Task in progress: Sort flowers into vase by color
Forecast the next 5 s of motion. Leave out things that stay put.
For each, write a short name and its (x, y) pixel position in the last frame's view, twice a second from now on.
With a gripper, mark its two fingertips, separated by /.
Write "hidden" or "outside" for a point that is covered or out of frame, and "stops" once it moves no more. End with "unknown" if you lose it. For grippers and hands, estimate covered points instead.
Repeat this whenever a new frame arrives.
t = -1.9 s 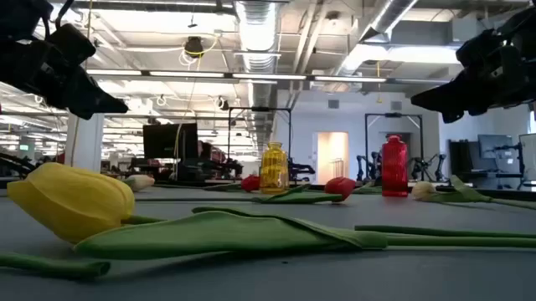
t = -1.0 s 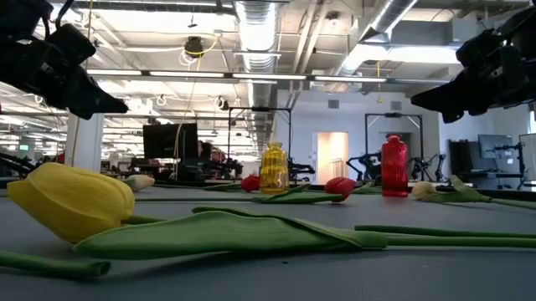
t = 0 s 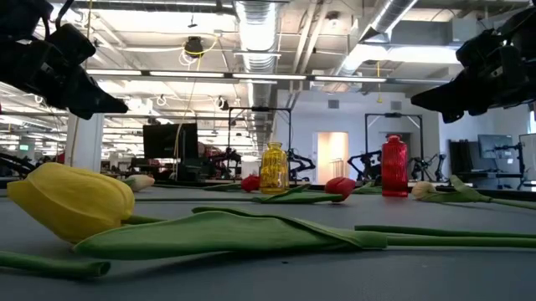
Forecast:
cream white tulip: (479, 195) (479, 195) (479, 195) (479, 195) (479, 195) (479, 195) (479, 195) (479, 195) (479, 195) (458, 185) (432, 173)
robot's left gripper: (125, 110)/(125, 110) (125, 110)/(125, 110) (128, 105)/(128, 105) (138, 92)/(138, 92) (137, 97)/(137, 97) (137, 93)/(138, 91) (154, 91)/(156, 76) (167, 83)/(169, 71) stops
robot's right gripper: (413, 104)/(412, 105) (413, 104)/(412, 105) (409, 92)/(408, 93) (406, 68)/(405, 71) (383, 54)/(382, 57) (395, 77)/(397, 81) (442, 98)/(459, 111) (470, 158)/(490, 161) (487, 195)/(504, 192) (489, 212)/(505, 210) (466, 202)/(467, 202)

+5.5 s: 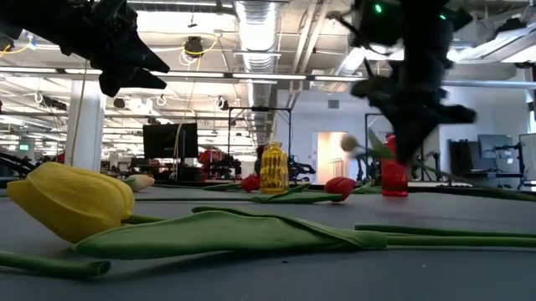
cream white tulip: (405, 161) (311, 102) (293, 78) (283, 80) (281, 82) (281, 85) (283, 92) (285, 101) (288, 110) (293, 115) (294, 115)
robot's left gripper: (166, 85)/(169, 71) (155, 103)/(161, 90) (148, 111)/(158, 96) (148, 111)/(158, 97) (147, 112)/(158, 98) (147, 111)/(158, 98) (145, 114)/(156, 100) (145, 114)/(156, 100) (137, 123)/(147, 108) (116, 142)/(126, 130) (71, 156)/(88, 155)
robot's right gripper: (394, 159)/(395, 159) (301, 94)/(302, 95) (288, 63)/(289, 63) (278, 75)/(279, 75) (279, 77)/(280, 77) (280, 79)/(281, 80) (274, 92)/(276, 93) (276, 104)/(279, 106) (296, 109)/(306, 119) (314, 81)/(321, 96) (322, 67)/(327, 88)

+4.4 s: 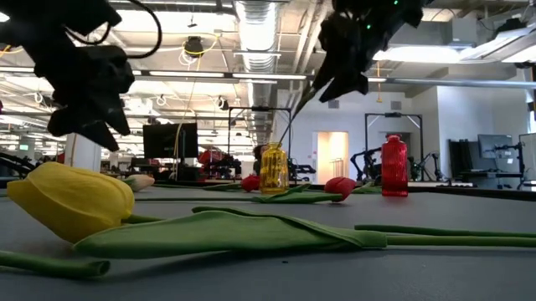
cream white tulip: (105, 183) (105, 183) (105, 183) (110, 181) (137, 156) (192, 102) (246, 48) (249, 52) (251, 55) (254, 57) (259, 58)
robot's left gripper: (117, 147)/(127, 133) (80, 149)/(95, 147) (63, 182)/(82, 180) (66, 195)/(79, 193) (161, 123)/(161, 123) (228, 34)/(228, 34) (252, 45)/(252, 45) (257, 40)/(257, 39) (257, 49)/(257, 49) (256, 51)/(256, 51) (262, 52)/(262, 52)
robot's right gripper: (314, 85)/(321, 99) (321, 71)/(326, 90) (322, 64)/(327, 85) (321, 67)/(327, 88) (322, 68)/(328, 89) (343, 68)/(351, 92) (363, 67)/(375, 91) (367, 65)/(380, 86) (365, 70)/(376, 89) stops

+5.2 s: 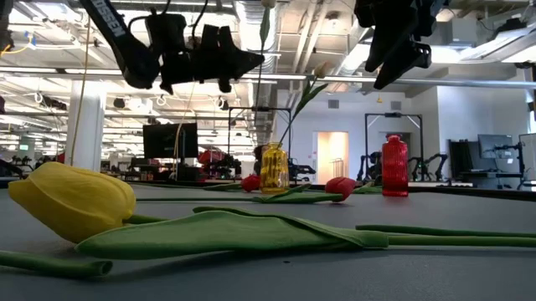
cream white tulip: (262, 64) (263, 69) (270, 71) (280, 72) (283, 75) (288, 81) (289, 91) (290, 101) (291, 113) stops
robot's left gripper: (264, 59)/(264, 59) (265, 67)/(265, 67) (270, 69)/(270, 69) (281, 72)/(281, 72) (282, 73)/(282, 73) (290, 78)/(290, 78) (290, 96)/(290, 96) (289, 104)/(289, 104) (288, 113)/(290, 111) (280, 117)/(284, 112) (258, 121)/(258, 116)
robot's right gripper: (368, 72)/(378, 89) (369, 72)/(377, 89) (361, 74)/(368, 89) (361, 72)/(367, 88) (361, 73)/(367, 88) (359, 73)/(365, 88) (361, 74)/(366, 89) (361, 74)/(366, 89) (360, 75)/(365, 90) (362, 77)/(367, 91) (358, 81)/(365, 94)

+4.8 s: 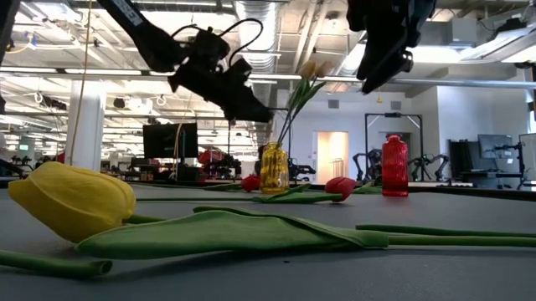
yellow tulip: (260, 226) (260, 226) (260, 226) (260, 226) (260, 226) (260, 226) (260, 226) (266, 203) (282, 148) (292, 101) (297, 61)
robot's left gripper: (269, 120)/(271, 116) (238, 133)/(232, 127) (210, 137)/(197, 126) (143, 131)/(116, 112) (35, 104)/outside (93, 69)/(50, 49) (122, 58)/(86, 42) (142, 57)/(112, 41) (142, 55)/(111, 38) outside outside
robot's right gripper: (359, 80)/(366, 93) (351, 76)/(359, 90) (349, 66)/(355, 83) (363, 32)/(358, 59) (411, 38)/(386, 88) (411, 74)/(361, 122) (451, 148)/(387, 171) (447, 266)/(411, 255) (461, 222)/(457, 223) (380, 81)/(380, 81) (350, 4)/(350, 4)

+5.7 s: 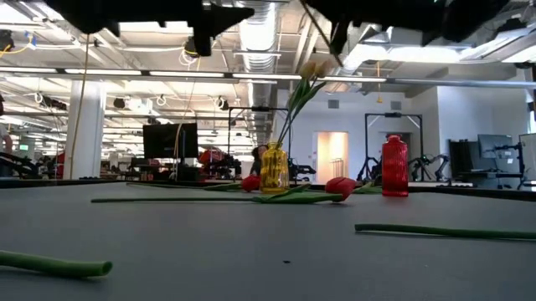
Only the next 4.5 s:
yellow tulip: (304, 5) (299, 6) (293, 6) (288, 7) (280, 14) (273, 21) (267, 38) (263, 69) (266, 83) (267, 94)
robot's left gripper: (255, 12)/outside (280, 41)/(281, 22) (297, 28)/(295, 7) (295, 23)/(294, 10) (295, 18)/(295, 17) (291, 15)/(291, 15) (258, 47)/(258, 47) (265, 87)/(265, 87) (267, 96)/(267, 96) (268, 112)/(268, 112)
robot's right gripper: outside outside (286, 0)/(286, 0) (286, 0)/(286, 0) (285, 1)/(284, 7) outside/(282, 17) outside/(281, 21) outside/(279, 21) outside/(280, 27) outside/(281, 26)

